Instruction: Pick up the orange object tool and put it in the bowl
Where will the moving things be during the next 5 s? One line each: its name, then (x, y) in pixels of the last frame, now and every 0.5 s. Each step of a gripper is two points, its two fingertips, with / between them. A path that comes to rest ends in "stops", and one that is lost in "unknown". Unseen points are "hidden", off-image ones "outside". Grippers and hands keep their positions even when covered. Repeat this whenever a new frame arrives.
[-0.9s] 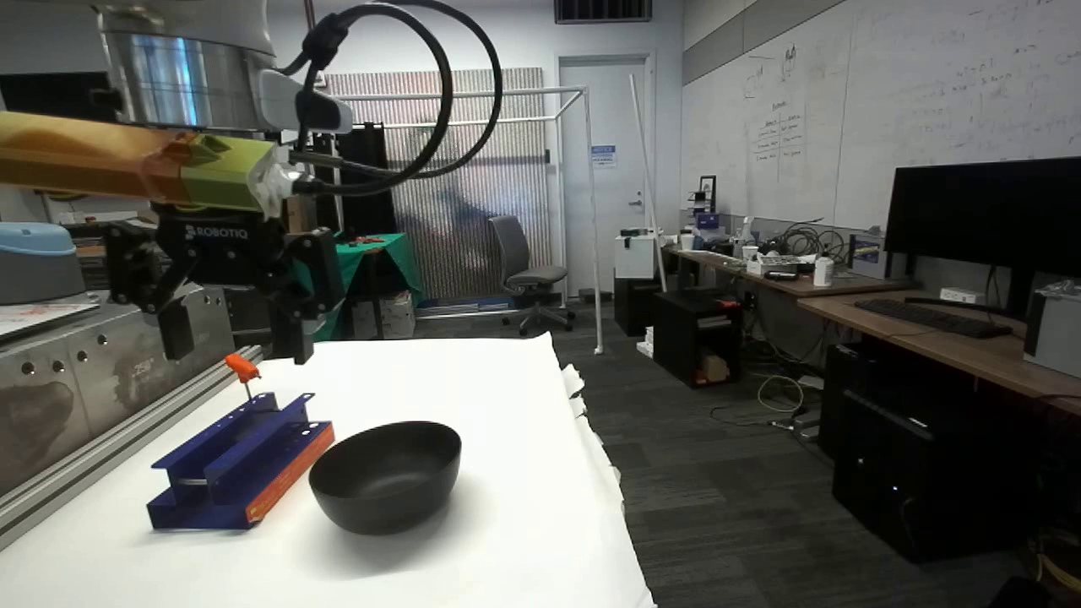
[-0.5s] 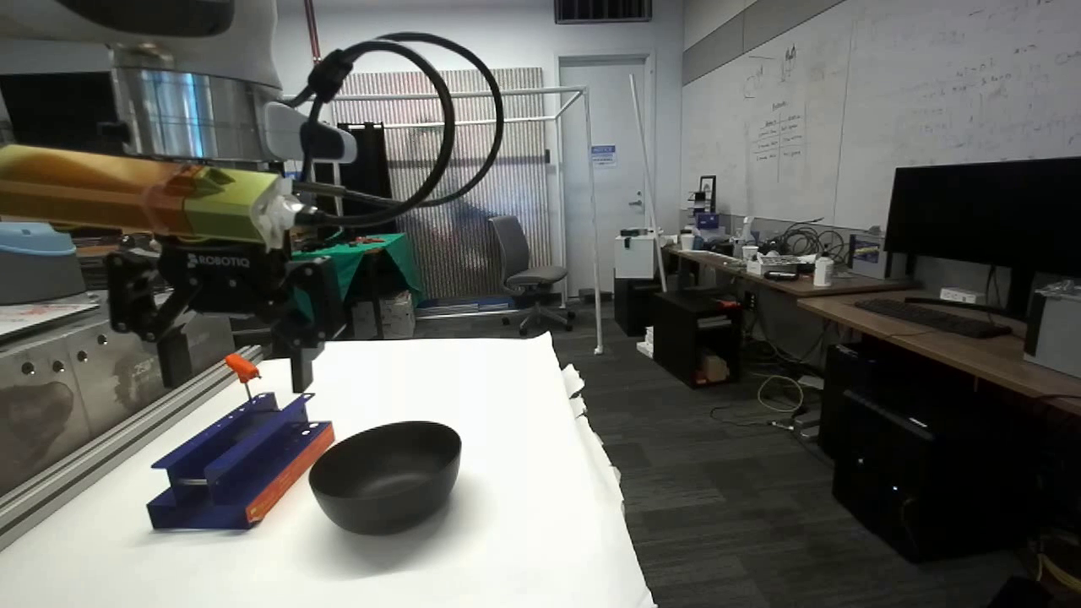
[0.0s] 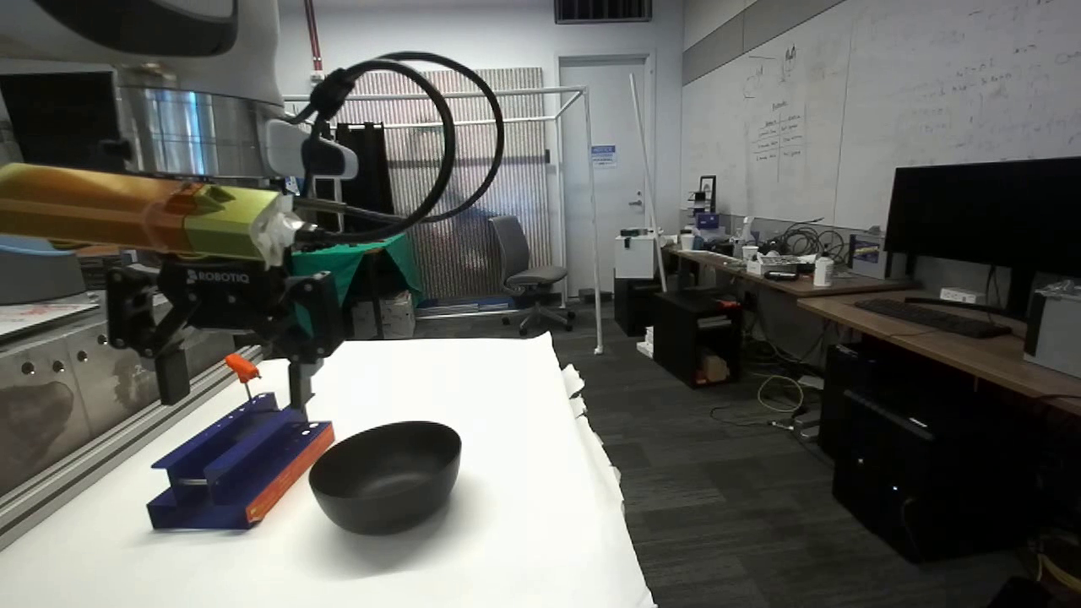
gripper: (297, 404)/(182, 401) (297, 404)/(182, 401) (297, 404)/(182, 401) (297, 404)/(182, 401) (297, 408)/(182, 404) (297, 409)/(182, 406) (262, 390)/(145, 395) (263, 390)/(146, 395) (202, 350)/(81, 369) (176, 316)/(81, 338) (225, 353)/(145, 371)

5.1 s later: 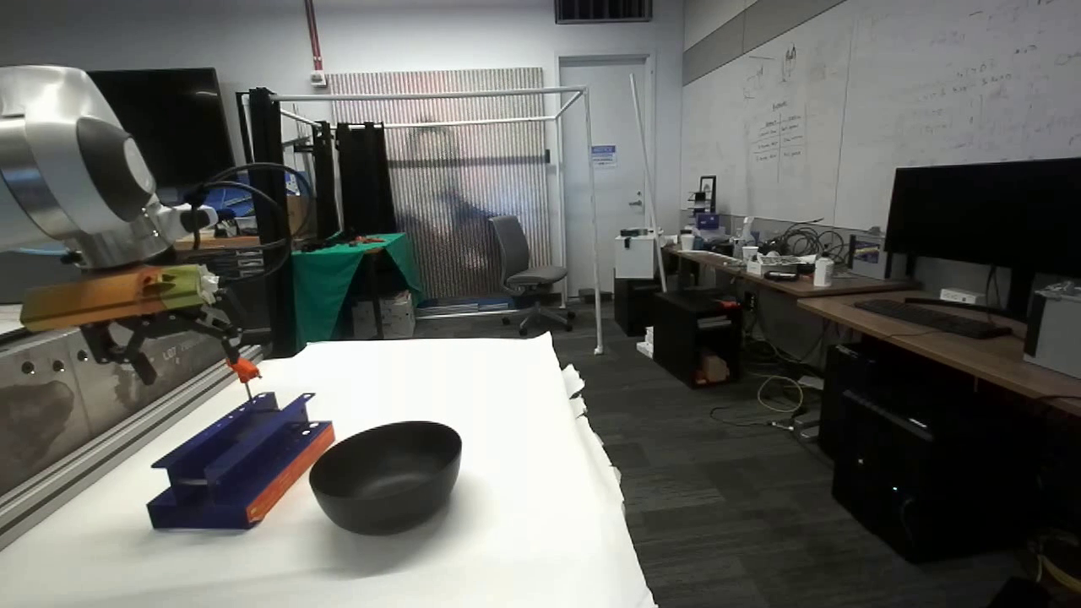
orange T-handle hex key: (248, 393) (250, 393) (251, 393) (251, 393) (249, 383) (254, 324) (285, 265) (327, 332) (370, 400) (373, 436) (349, 450)
gripper: (232, 359)/(155, 378) (250, 354)/(178, 376) (270, 343)/(204, 371) (268, 360)/(224, 380) (256, 374)/(242, 381) (244, 306)/(229, 313) (302, 225)/(288, 234) (364, 327)/(350, 336) (388, 390)/(374, 399) (392, 426)/(368, 443) (396, 432)/(334, 469)

